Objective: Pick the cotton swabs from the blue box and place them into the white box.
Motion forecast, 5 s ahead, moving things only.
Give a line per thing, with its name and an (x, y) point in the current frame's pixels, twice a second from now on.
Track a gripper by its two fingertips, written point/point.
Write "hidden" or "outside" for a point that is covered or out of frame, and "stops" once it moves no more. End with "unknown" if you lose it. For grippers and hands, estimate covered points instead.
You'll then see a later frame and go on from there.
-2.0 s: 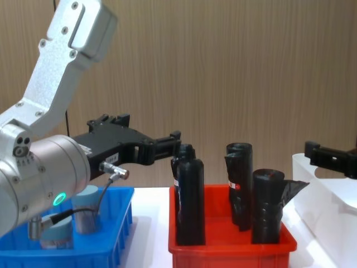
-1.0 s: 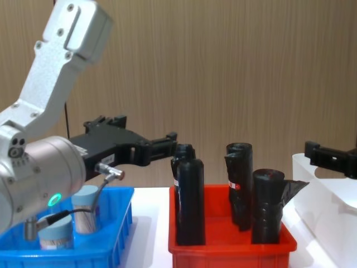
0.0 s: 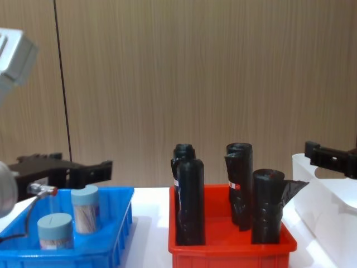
clear cotton swab jar with light blue lid: (56, 237) (56, 237) (56, 237) (56, 237) (56, 237) (57, 234) (59, 227) (68, 207) (90, 178) (116, 164) (141, 159)
left gripper: (109, 170)/(59, 159) (76, 192)/(26, 185) (63, 207)/(14, 202) (67, 217)/(21, 212) (75, 226)/(32, 221) (79, 228)/(43, 222) (78, 222)/(49, 217) (85, 199)/(58, 194) (106, 170)/(80, 164) (131, 155)/(106, 147) (153, 149)/(133, 140)

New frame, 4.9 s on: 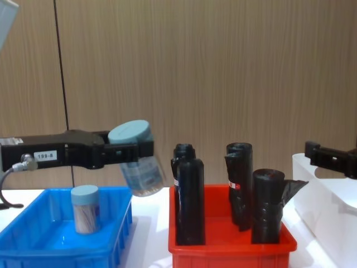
clear cotton swab jar with light blue lid: (138, 158) (156, 164) (158, 162) stops
left gripper: (150, 149)/(129, 139) (166, 152)/(147, 143) (168, 150)/(149, 141) stops
right gripper: (308, 150)/(356, 140) (308, 150)/(356, 140) (307, 149)/(356, 139) (290, 153)/(337, 139) (263, 164)/(304, 144) (228, 180)/(262, 152) (195, 190)/(228, 158) (172, 196)/(198, 164) (159, 195)/(183, 166) (148, 192)/(172, 168) (138, 189)/(161, 169)

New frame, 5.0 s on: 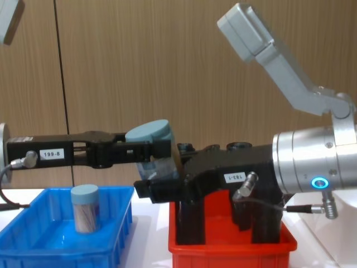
clear cotton swab jar with light blue lid: (157, 161) (172, 156) (187, 151) (248, 137) (308, 116) (342, 124) (356, 138) hidden hidden hidden hidden
left gripper: (168, 149)/(149, 140) (169, 150)/(149, 140) (170, 151)/(150, 139) (170, 151)/(150, 139) (170, 151)/(150, 139) (170, 151)/(150, 139) (170, 151)/(150, 139) (171, 152)/(150, 140) (176, 157)/(152, 144) (181, 161)/(152, 145) (187, 165)/(151, 146)
right gripper: (138, 189)/(161, 169) (153, 183)/(175, 164) (168, 178)/(190, 160) (231, 162)/(255, 146) (288, 137)/(315, 124) (325, 141)/(345, 129) (345, 154)/(356, 143) (343, 164)/(356, 153) (339, 165)/(356, 154) (331, 165)/(356, 154) (320, 164)/(356, 153)

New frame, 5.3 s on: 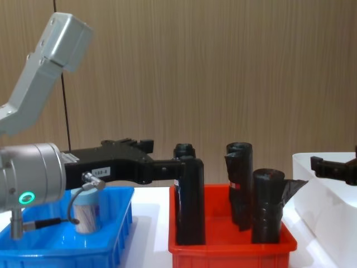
black garbage bag roll: (268, 212) (268, 212) (268, 212) (268, 212) (268, 212) (268, 212) (268, 212) (268, 212) (268, 212) (269, 210) (271, 198)
left gripper: (191, 167)/(151, 146) (190, 161)/(144, 139) (184, 151)/(135, 129) (181, 146)/(130, 125) (178, 142)/(126, 121) stops
right gripper: (313, 164)/(356, 152) (308, 155)/(356, 144) (308, 150)/(356, 140) (307, 150)/(356, 140) (307, 150)/(356, 140) (288, 174)/(335, 159) (270, 195)/(312, 177) (255, 205)/(291, 186) (249, 205)/(283, 189) (251, 198)/(274, 187) (254, 180)/(277, 170)

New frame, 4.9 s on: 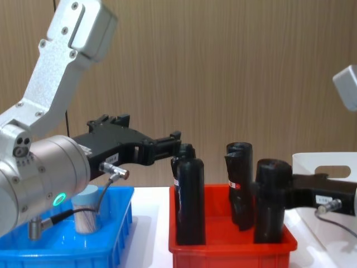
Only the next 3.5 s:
black garbage bag roll: (271, 206) (276, 164) (306, 120) (344, 116) (356, 149) (356, 199) stops
right gripper: (253, 190)/(276, 180) (260, 140)/(284, 131) (291, 94)/(318, 88) (332, 91)/(356, 85) (352, 107)/(356, 102) outside (354, 151)/(356, 141) (354, 150)/(356, 141)

